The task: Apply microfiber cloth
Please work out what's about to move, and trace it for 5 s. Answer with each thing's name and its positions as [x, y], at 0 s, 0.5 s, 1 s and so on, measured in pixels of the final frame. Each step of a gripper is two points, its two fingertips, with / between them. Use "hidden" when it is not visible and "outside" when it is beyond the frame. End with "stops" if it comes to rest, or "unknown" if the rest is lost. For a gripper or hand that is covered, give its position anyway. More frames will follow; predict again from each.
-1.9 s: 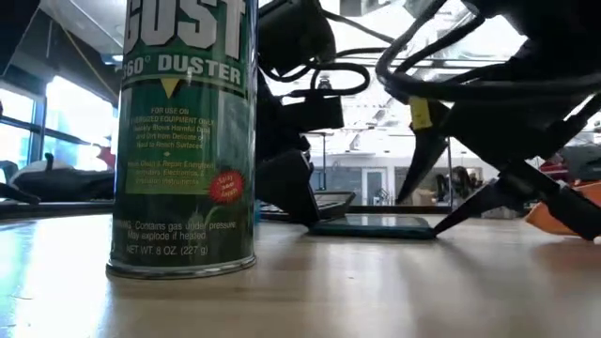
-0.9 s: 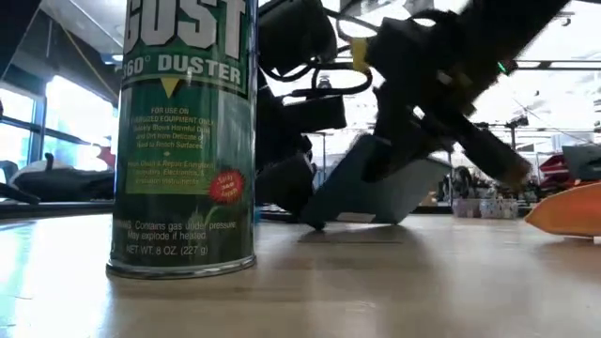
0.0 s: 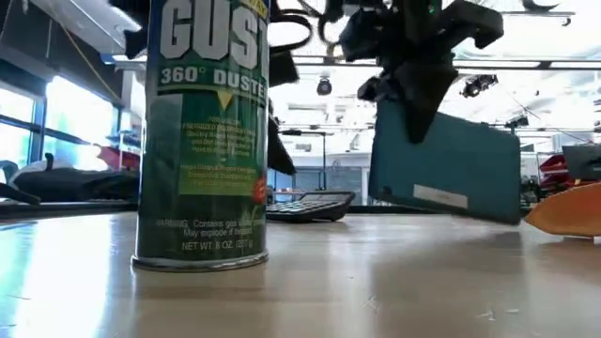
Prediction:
teal tablet: [445, 164] [452, 182] [453, 198] [454, 210] [457, 221] [458, 225] stops
orange microfiber cloth: [577, 211] [577, 211] [577, 211] [577, 211] [577, 211] [577, 211] [575, 216] [557, 174] [534, 151] [495, 185] [525, 205]
left gripper: [292, 175]/[295, 171] [278, 136]/[281, 132] [272, 121]/[275, 116] [273, 120]/[275, 115] [273, 118]/[276, 113] [276, 111]/[279, 104] [277, 107]/[281, 100] [279, 103]/[284, 94] [305, 100]/[309, 90] [366, 143]/[370, 136] [382, 205]/[386, 201]
right gripper: [415, 144]/[419, 137] [408, 167]/[410, 161] [402, 186]/[402, 179] [437, 161]/[444, 151] [497, 111]/[519, 94] outside outside [565, 103]/[570, 100] [541, 115]/[546, 111] [497, 173]/[502, 169] [556, 204]/[561, 200]

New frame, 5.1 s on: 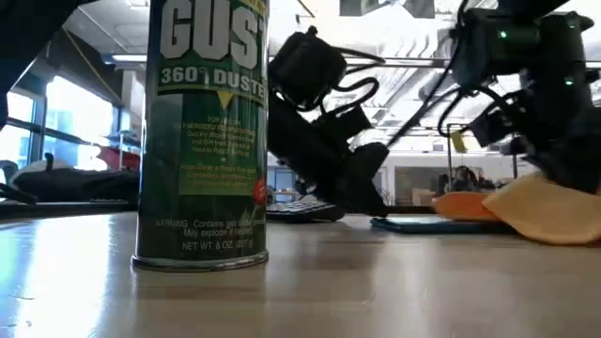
teal tablet: [464, 225] [462, 225] [454, 224] [460, 224] [460, 224] [460, 224] [459, 225] [455, 225] [451, 226] [451, 226] [445, 225]
orange microfiber cloth: [535, 208] [434, 192] [415, 198] [487, 202] [454, 200] [442, 201] [436, 200] [432, 196] [427, 192] [539, 207] [507, 201]
left gripper: [383, 218]/[387, 214] [383, 218]/[387, 214] [377, 219]/[381, 215] [380, 220]/[385, 215] [380, 220]/[385, 215] [380, 220]/[385, 215] [380, 220]/[384, 215] [379, 219]/[383, 214] [377, 219]/[381, 214] [377, 219]/[381, 214] [398, 143]/[403, 136]
right gripper: [573, 208]/[578, 205] [447, 190]/[452, 185] [411, 207]/[417, 203] [483, 208]/[488, 205] [457, 209]/[462, 205] [452, 207]/[457, 203] [447, 202]/[453, 198] [435, 195]/[441, 192] [424, 189]/[429, 185] [592, 199]/[597, 195] [523, 196]/[528, 192]

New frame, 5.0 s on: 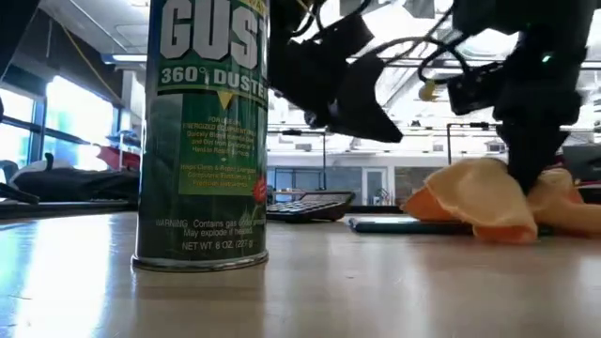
teal tablet: [445, 225] [446, 226] [449, 226] [446, 226] [441, 226] [435, 226] [428, 226] [415, 224] [402, 222] [406, 221] [414, 221]
orange microfiber cloth: [507, 201] [433, 184] [369, 195] [366, 199] [359, 199] [353, 199] [347, 199] [345, 200] [342, 200] [364, 193] [392, 185]
left gripper: [398, 143]/[403, 136] [430, 157]/[435, 149] [418, 223]/[423, 218] [414, 222]/[420, 216] [406, 214]/[412, 208] [397, 206]/[403, 201] [387, 201]/[392, 196] [368, 209]/[373, 204] [348, 216]/[353, 212] [364, 209]/[368, 204] [388, 197]/[392, 192]
right gripper: [523, 196]/[528, 192] [436, 174]/[441, 170] [381, 193]/[385, 190] [374, 199]/[379, 196] [371, 203]/[376, 200] [367, 206]/[372, 204] [363, 210]/[368, 207] [355, 211]/[361, 208] [348, 213]/[353, 210] [367, 201]/[372, 198] [393, 185]/[398, 182]

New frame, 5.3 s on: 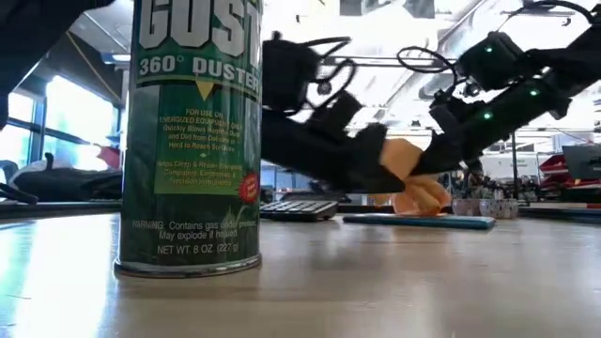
teal tablet: [419, 221] [418, 221] [418, 221] [422, 221] [426, 222] [430, 222] stops
orange microfiber cloth: [408, 180] [387, 194] [371, 202] [375, 203] [373, 203] [398, 199] [415, 187] [396, 194] [390, 202] [399, 202] [393, 200]
left gripper: [402, 191]/[406, 185] [401, 208]/[405, 203] [401, 219]/[405, 214] [401, 218]/[404, 214] [401, 218]/[405, 214] [401, 218]/[404, 213] [401, 217]/[405, 212] [400, 217]/[404, 213] [397, 218]/[401, 213] stops
right gripper: [408, 176]/[413, 173] [389, 197]/[394, 194] [373, 209]/[378, 207] [377, 208]/[381, 205] [377, 208]/[381, 205] [399, 206]/[404, 203] [410, 186]/[415, 183] [394, 193]/[399, 191] [393, 208]/[398, 205] [404, 211]/[408, 208] [388, 202]/[393, 199]

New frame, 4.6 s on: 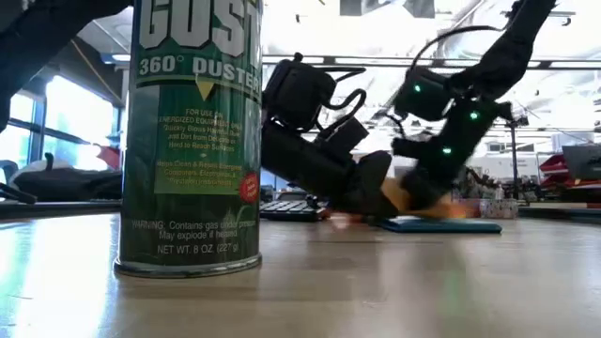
teal tablet: [431, 224] [431, 224] [412, 225] [415, 226] [440, 228] [541, 234] hidden hidden hidden hidden hidden
orange microfiber cloth: [401, 202] [391, 200] [390, 202] [387, 194] [375, 197] [450, 202] [524, 201] [566, 201] [557, 203] [551, 205] [547, 205]
left gripper: [394, 218]/[398, 213] [393, 218]/[396, 213] [393, 217]/[396, 212] [374, 144]/[378, 137] [272, 61]/[276, 51] [199, 56]/[204, 47] [186, 56]/[191, 47] [177, 55]/[182, 46] [175, 53]/[180, 44] [174, 49]/[178, 40] [174, 43]/[178, 34]
right gripper: [406, 211]/[410, 208] [384, 200]/[389, 197] [389, 207]/[394, 204] [390, 193]/[395, 190] [376, 204]/[382, 201] [456, 212]/[462, 208] outside outside outside [584, 189]/[589, 185] [561, 168]/[567, 165]

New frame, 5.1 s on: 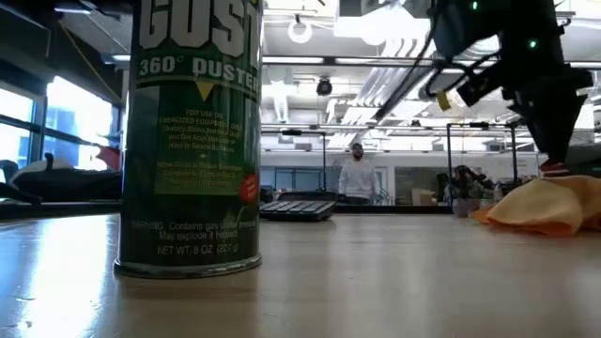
green air duster can: [193, 120] [193, 120] [193, 120] [193, 120] [210, 120] [250, 121] [246, 121] [241, 122] [239, 123] [264, 107] [298, 86]
left gripper: [174, 42]/[178, 33] [160, 61]/[169, 42] [136, 160]/[146, 136] [156, 184]/[161, 165] [183, 190]/[186, 176] [224, 169]/[225, 158] [224, 167]/[225, 156] [218, 144]/[220, 134] [191, 134]/[194, 124] [170, 147]/[175, 137] [160, 167]/[164, 158]
right gripper: [557, 164]/[562, 161] [411, 104]/[407, 99] [395, 133]/[387, 124] [338, 134]/[328, 115] [291, 121]/[292, 112] [257, 86]/[291, 120] [213, 102]/[276, 142] [192, 111]/[265, 153] [194, 122]/[252, 151] [234, 114]/[273, 132] [286, 97]/[307, 110]

